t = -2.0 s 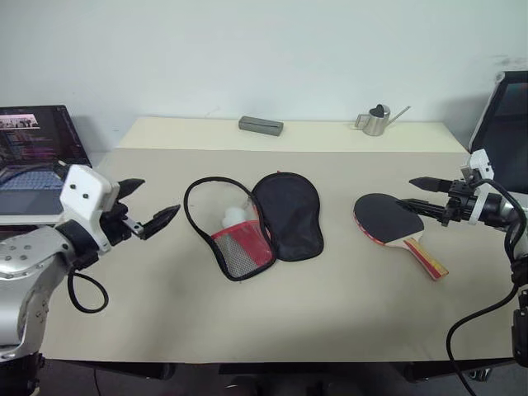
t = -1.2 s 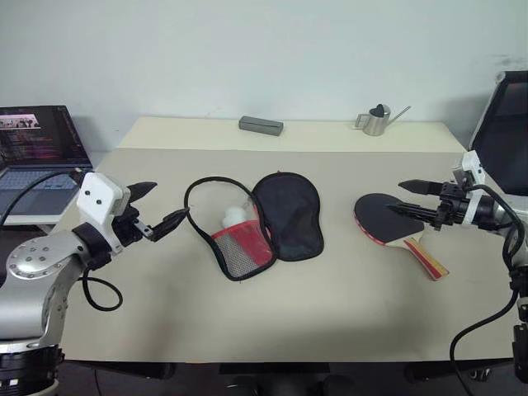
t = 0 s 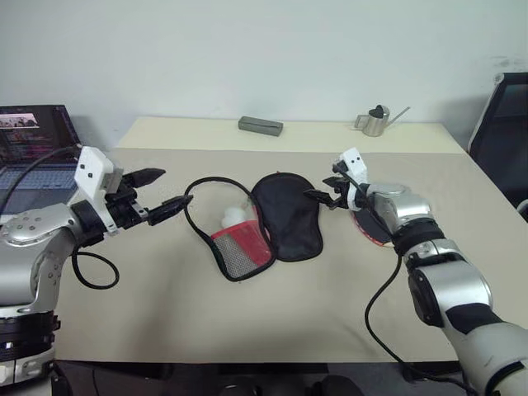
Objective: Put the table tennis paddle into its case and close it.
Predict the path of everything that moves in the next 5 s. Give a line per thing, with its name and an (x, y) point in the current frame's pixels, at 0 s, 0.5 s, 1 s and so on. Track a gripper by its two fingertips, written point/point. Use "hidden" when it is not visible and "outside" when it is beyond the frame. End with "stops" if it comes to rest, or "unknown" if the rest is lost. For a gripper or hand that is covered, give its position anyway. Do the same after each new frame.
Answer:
red and black paddle case: (255, 224) (245, 226) (242, 226) (233, 228) (242, 227) (252, 226) (276, 228) (275, 234) stops
table tennis paddle: (395, 228) (384, 226) (380, 225) (377, 224) (377, 224) (377, 224) (384, 226) stops
white plush zipper charm: (234, 218) (224, 219) (220, 220) (216, 221) (219, 221) (220, 220) (229, 211) stops
left gripper: (166, 172)/(194, 196) (185, 191)/(201, 215) (186, 188)/(202, 215) (185, 191)/(202, 216) (184, 191)/(201, 216) (183, 191)/(200, 215) (208, 184)/(223, 212) (223, 185)/(235, 213) (223, 185)/(234, 214) (231, 184)/(243, 215) (242, 184)/(254, 217)
right gripper: (322, 181)/(303, 193) (314, 191)/(294, 196) (304, 199)/(292, 205) (297, 206)/(293, 210) (304, 204)/(301, 207) (314, 201)/(311, 205) (336, 204)/(332, 207) (339, 217)/(336, 220) (337, 222)/(334, 225) (359, 226)/(349, 233) (386, 228)/(369, 236)

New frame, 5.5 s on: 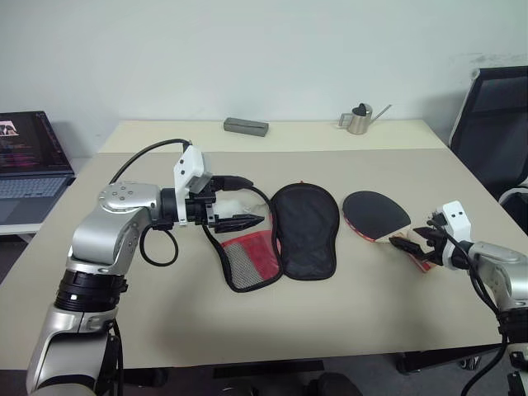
table tennis paddle: (382, 226) (381, 226) (380, 225) (384, 216) (346, 210) (321, 214) (307, 215) (307, 218) stops
left gripper: (253, 183)/(265, 219) (252, 187)/(263, 221) (248, 189)/(259, 224) (210, 191)/(225, 221) (197, 180)/(213, 210) (196, 176)/(210, 209) (199, 173)/(212, 206) (204, 171)/(217, 203) (209, 173)/(219, 205) (211, 174)/(221, 206) (217, 179)/(227, 211)
right gripper: (412, 229)/(389, 239) (411, 238)/(391, 246) (409, 240)/(395, 247) (408, 234)/(395, 239) (376, 230)/(361, 235) (346, 232)/(333, 238) (329, 232)/(316, 238) (326, 236)/(313, 242) (326, 237)/(313, 243) (327, 236)/(311, 242) (332, 232)/(312, 238)

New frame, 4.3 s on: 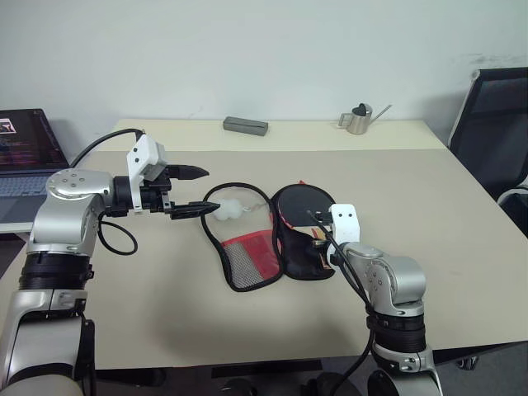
red and black paddle case: (272, 235) (272, 235) (272, 235) (272, 235) (272, 235) (272, 235) (272, 235) (272, 235) (275, 235) (276, 234) (285, 233)
left gripper: (210, 173)/(220, 205) (212, 175)/(223, 207) (228, 188)/(236, 222) (243, 200)/(248, 236) (250, 216)/(251, 254) (252, 222)/(250, 260) (239, 216)/(241, 253) (223, 209)/(231, 243) (194, 216)/(209, 243) (199, 216)/(217, 240) (233, 212)/(248, 237)
right gripper: (326, 237)/(313, 243) (328, 236)/(309, 241) (343, 221)/(322, 228) (342, 254)/(336, 258) (339, 255)/(338, 258) (335, 257)/(333, 260) (333, 245)/(331, 247) (332, 228)/(330, 231) (331, 213)/(330, 216) (332, 216)/(331, 220) (345, 219)/(344, 222)

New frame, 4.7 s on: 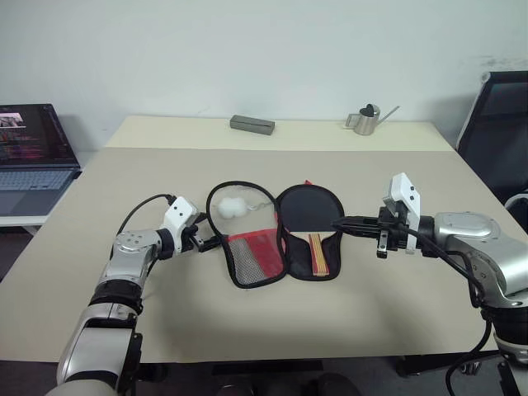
red and black paddle case: (276, 233) (290, 232) (304, 231) (312, 230) (312, 230) (311, 230) (310, 230) (309, 229) (314, 229) (312, 248) (310, 267)
table tennis paddle: (311, 223) (311, 223) (311, 223) (311, 223) (311, 223) (311, 223) (311, 223) (309, 223) (313, 224) (310, 242) (308, 260)
left gripper: (210, 215)/(227, 238) (249, 210)/(263, 236) (289, 206)/(299, 235) (313, 202)/(323, 232) (277, 204)/(284, 236) (259, 204)/(264, 238) (254, 200)/(261, 235) (254, 200)/(261, 234) (246, 212)/(252, 245) (247, 232)/(248, 269) (248, 253)/(245, 293)
right gripper: (332, 222)/(331, 225) (353, 217)/(352, 220) (374, 211)/(373, 214) (381, 208)/(380, 211) (359, 216)/(346, 229) (346, 227)/(326, 237) (341, 238)/(319, 243) (328, 237)/(318, 240) (328, 239)/(324, 243) (327, 257)/(323, 261) (326, 275)/(321, 279)

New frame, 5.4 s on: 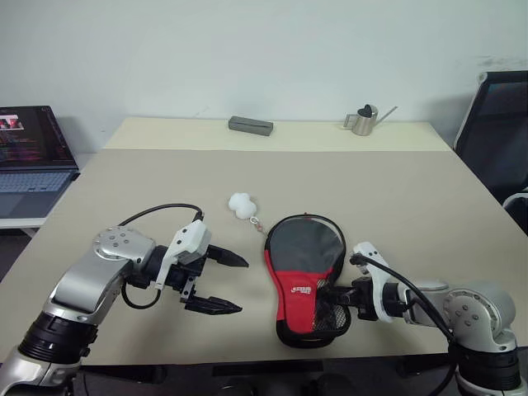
red and black paddle case: (307, 280) (313, 290) (312, 290) (310, 291) stops
white plush zipper charm: (243, 205) (250, 210) (251, 210) (251, 210) (251, 210) (251, 210) (249, 210) (236, 216) (231, 224) (230, 228) (231, 229)
left gripper: (249, 266)/(243, 309) (248, 271)/(240, 314) (248, 272)/(240, 316) (246, 276)/(238, 320) (242, 240)/(245, 279) (226, 197)/(243, 225) (230, 180)/(251, 196) (229, 197)/(244, 218) (221, 214)/(233, 237) (221, 218)/(234, 242) (219, 221)/(233, 246)
right gripper: (323, 290)/(318, 294) (329, 302)/(324, 306) (336, 305)/(327, 312) (359, 310)/(339, 326) (347, 248)/(328, 272) (321, 227)/(304, 253) (309, 230)/(291, 258) (307, 232)/(290, 260) (306, 240)/(290, 270) (302, 247)/(288, 275) (299, 249)/(283, 275)

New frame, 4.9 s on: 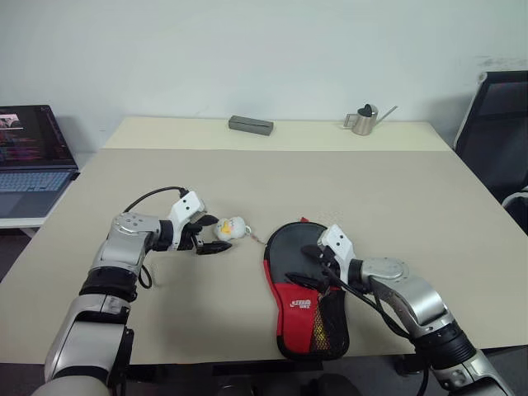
white plush zipper charm: (230, 229) (233, 230) (234, 229) (237, 228) (252, 222) (266, 218) (269, 214) (275, 211) (289, 207) hidden hidden
left gripper: (219, 220)/(233, 245) (219, 224)/(233, 250) (228, 221)/(242, 243) (233, 223)/(244, 237) (248, 221)/(256, 229) (263, 217)/(270, 224) (267, 213)/(273, 220) (274, 209)/(279, 216) (289, 205)/(294, 212) (304, 206)/(309, 212) (319, 209)/(323, 215)
right gripper: (300, 249)/(285, 275) (295, 248)/(279, 275) (294, 247)/(276, 274) (292, 245)/(274, 271) (289, 245)/(271, 270) (287, 246)/(268, 270) (285, 247)/(268, 267) (286, 248)/(269, 267) (289, 249)/(272, 267) (294, 254)/(277, 271) (301, 261)/(285, 278)

